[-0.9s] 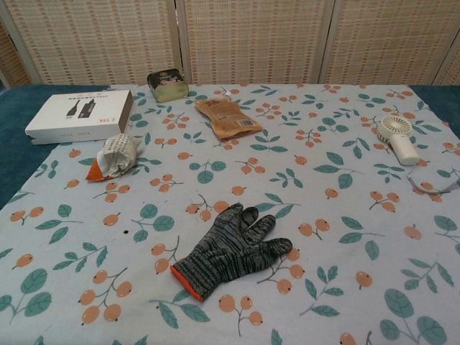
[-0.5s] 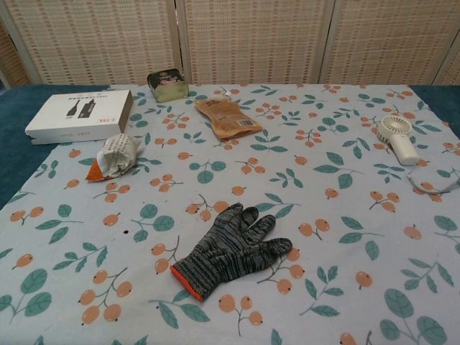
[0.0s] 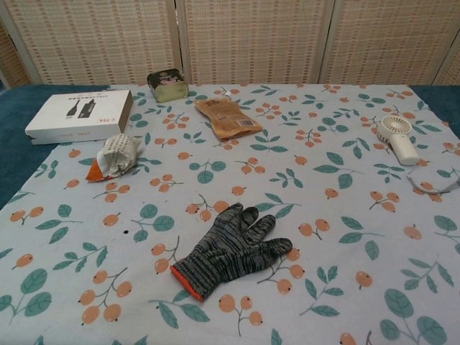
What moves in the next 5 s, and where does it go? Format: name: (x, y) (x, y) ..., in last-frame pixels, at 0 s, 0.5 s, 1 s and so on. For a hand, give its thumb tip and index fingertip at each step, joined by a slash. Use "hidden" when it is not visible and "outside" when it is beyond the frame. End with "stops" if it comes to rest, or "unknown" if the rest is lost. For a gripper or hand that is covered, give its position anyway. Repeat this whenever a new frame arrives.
robot hand: outside outside (458, 135)/(436, 120) (447, 140)/(421, 127) (439, 148)/(414, 135) (434, 147)/(410, 134) (429, 148)/(405, 135) (425, 147)/(401, 134) (425, 146)/(401, 133) (428, 148)/(405, 134) (431, 150)/(408, 135)

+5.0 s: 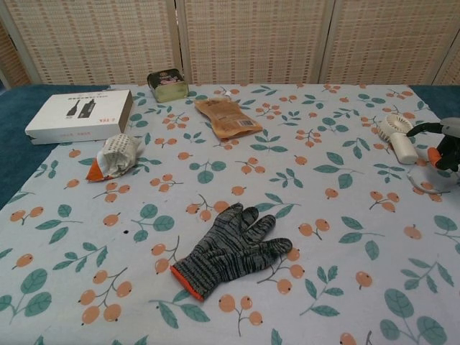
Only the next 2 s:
robot hand: (431, 150)/(408, 135) (427, 149)/(403, 135) (429, 148)/(404, 133) (446, 138)/(419, 131) outside

